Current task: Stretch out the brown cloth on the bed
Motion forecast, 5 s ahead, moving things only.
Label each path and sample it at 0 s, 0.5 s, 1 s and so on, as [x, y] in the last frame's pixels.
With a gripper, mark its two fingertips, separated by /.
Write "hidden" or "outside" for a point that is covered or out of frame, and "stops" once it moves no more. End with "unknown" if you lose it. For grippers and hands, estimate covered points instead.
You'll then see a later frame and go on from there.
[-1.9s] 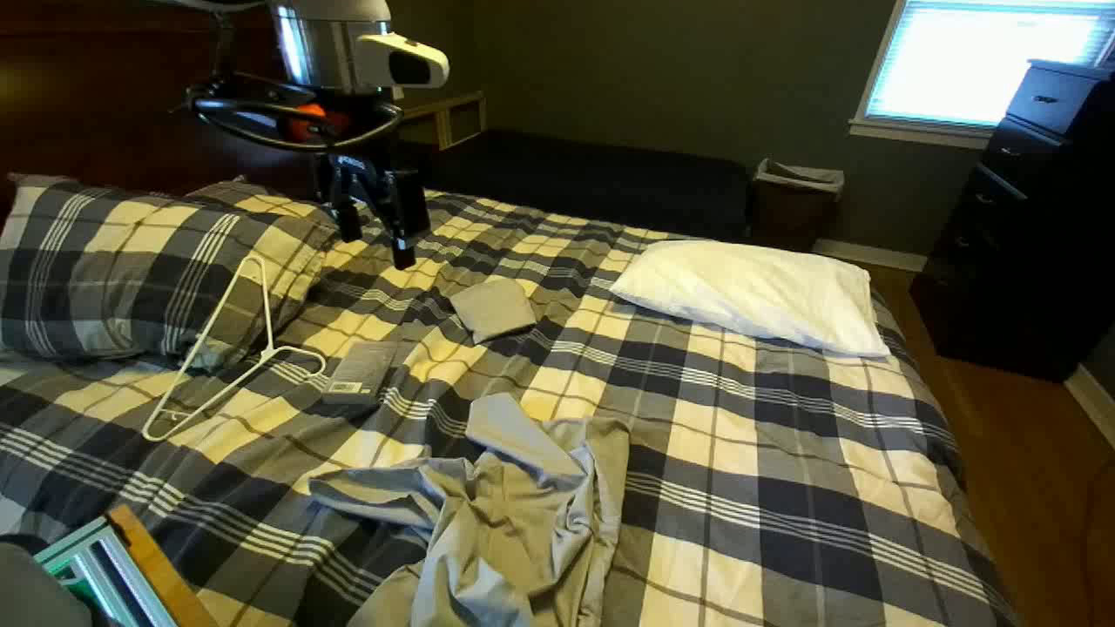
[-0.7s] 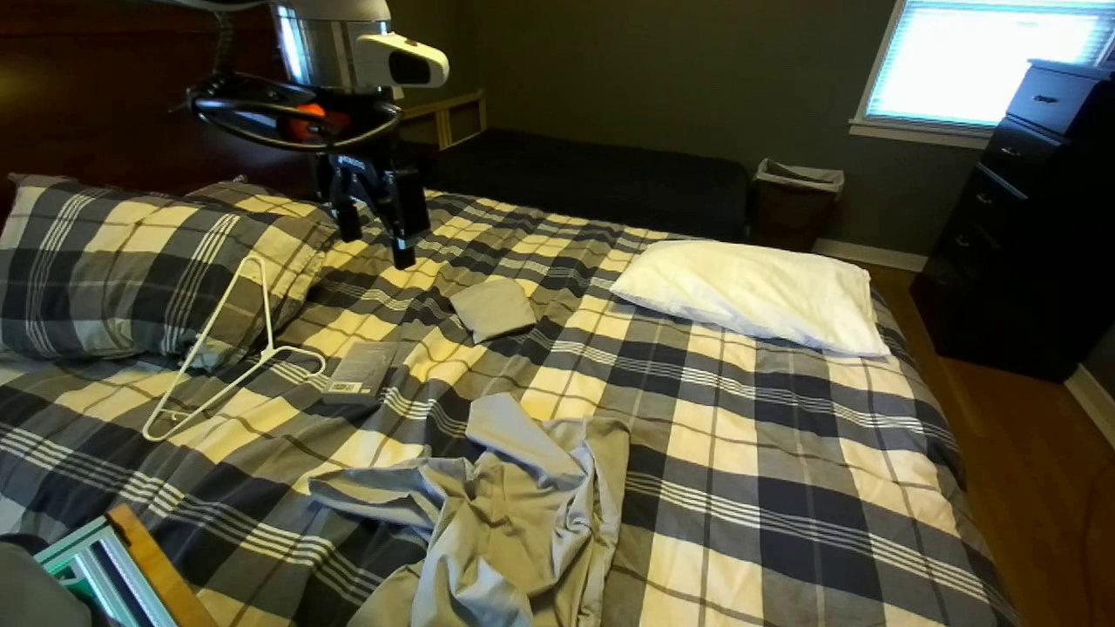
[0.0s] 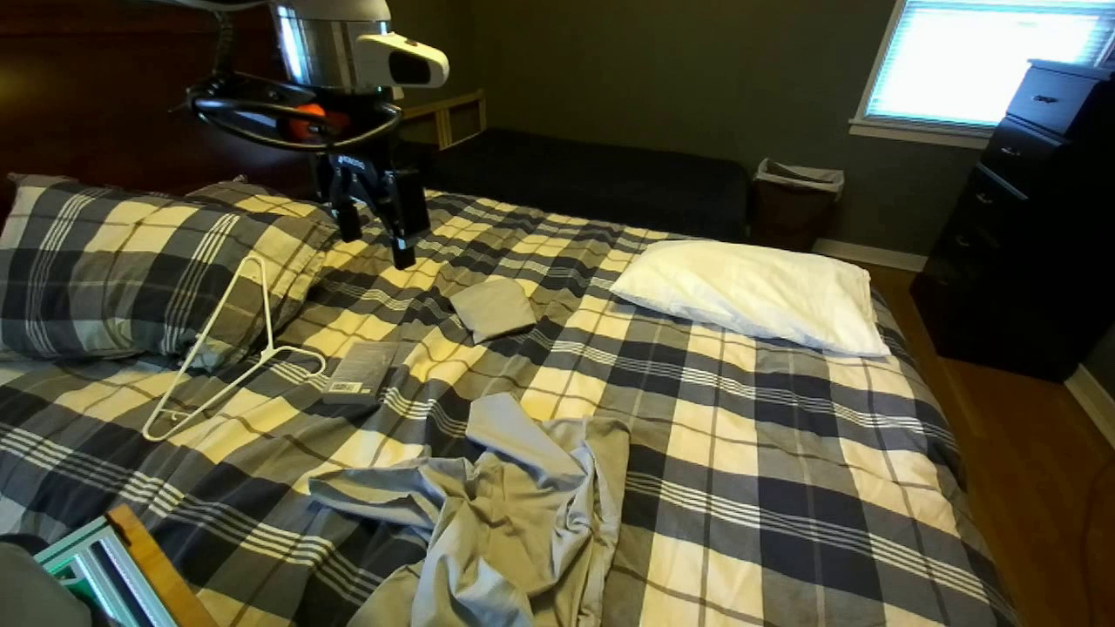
gripper: [408, 267]/[358, 243] [408, 267]/[358, 243] [493, 327]/[438, 298] [601, 405]/[535, 375] [627, 406]/[566, 378] [615, 391]/[555, 374] [606, 396]/[553, 392] [612, 421]/[561, 417] [623, 414]/[573, 414] [618, 415]/[574, 418] [606, 427]/[585, 429]

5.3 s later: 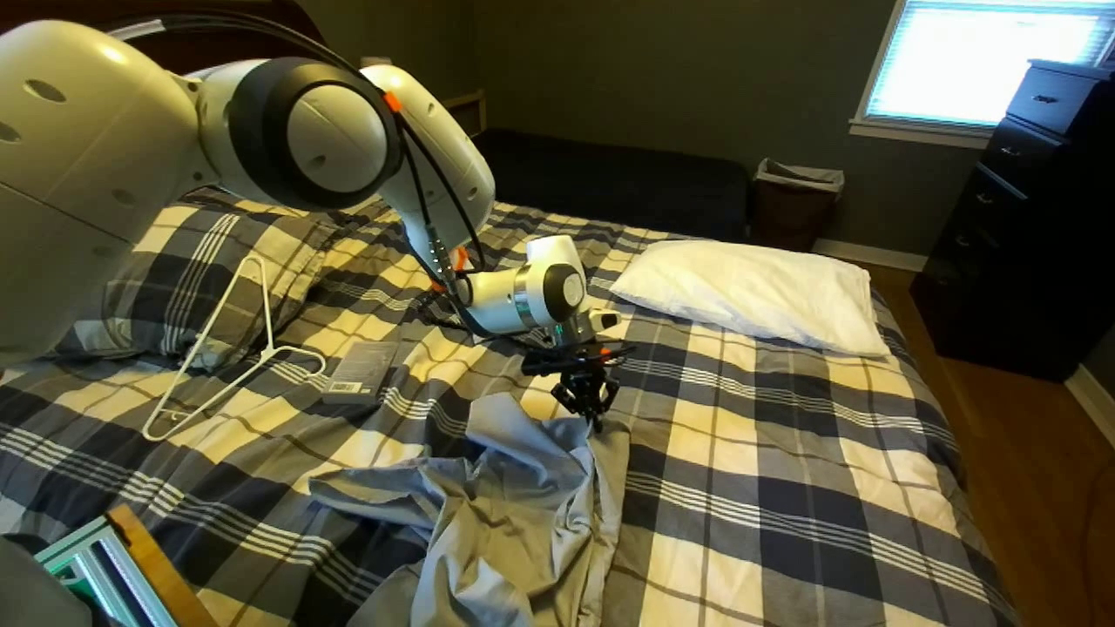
grey-brown cloth: [510, 526] [512, 525] [516, 524] [537, 521] [558, 520] [573, 527] [578, 536] stops
gripper: [602, 430]/[595, 431] [646, 451]/[645, 451] [670, 448]/[669, 448] [773, 445]/[772, 445] [814, 436]/[813, 436] [850, 471]/[849, 471] [871, 486]/[851, 486] [801, 408]/[762, 411] [686, 370]/[649, 368] [664, 376]/[626, 368] [644, 379]/[604, 373]

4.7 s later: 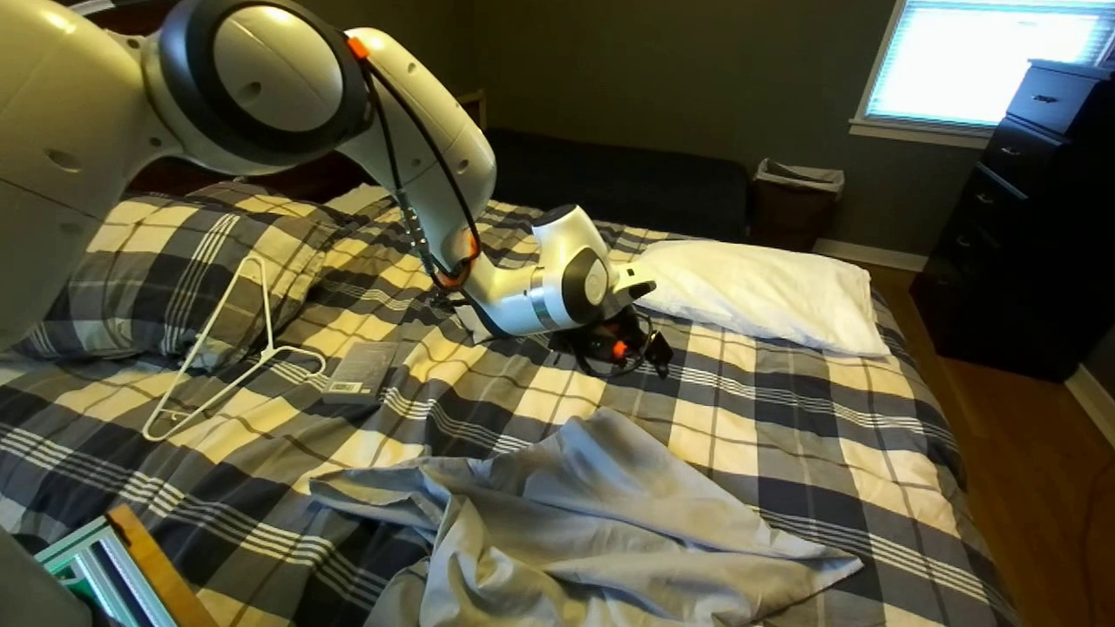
grey-brown cloth: [578, 536] [578, 536] [578, 536] [578, 536] [578, 536] [578, 536] [578, 536] [578, 536] [578, 536] [585, 522] [593, 503]
gripper: [664, 374]/[626, 366] [634, 384]/[593, 378] [633, 390]/[590, 387] [617, 404]/[579, 396] [624, 421]/[594, 413] [633, 414]/[606, 406] [629, 401]/[601, 394] [623, 415]/[601, 408] [615, 424]/[609, 422] [633, 383]/[632, 383] [648, 332]/[648, 332]

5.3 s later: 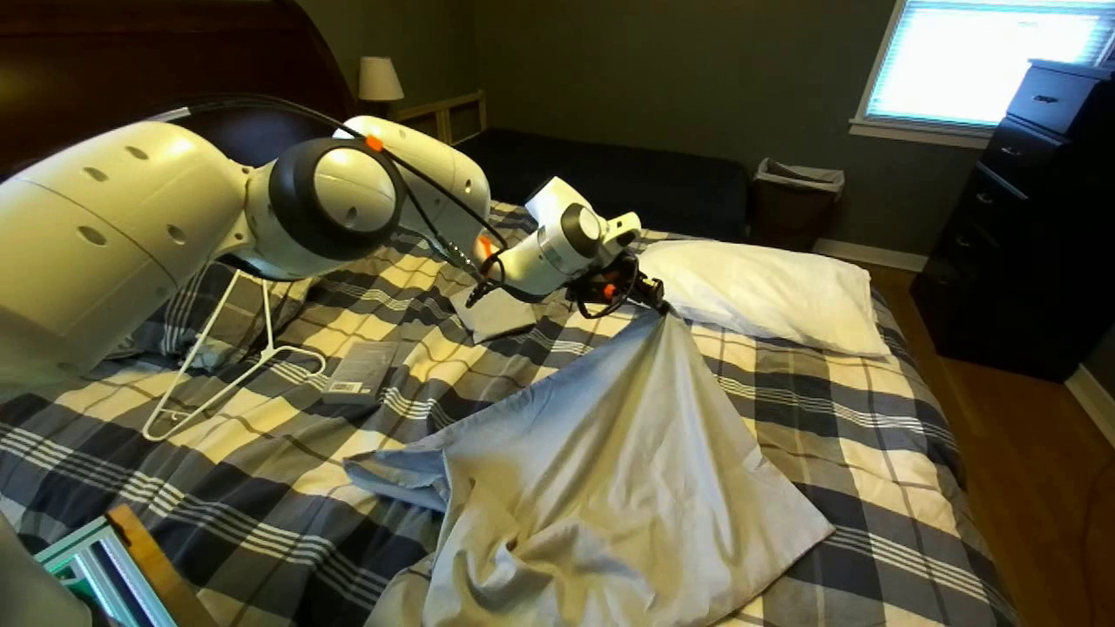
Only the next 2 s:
grey-brown cloth: [596, 495] [600, 477] [607, 468] [606, 470] [595, 484]
gripper: [666, 311]/[665, 311] [686, 273]/[686, 273] [708, 255]/[708, 255] [710, 248]/[697, 249] [716, 253]/[688, 252]

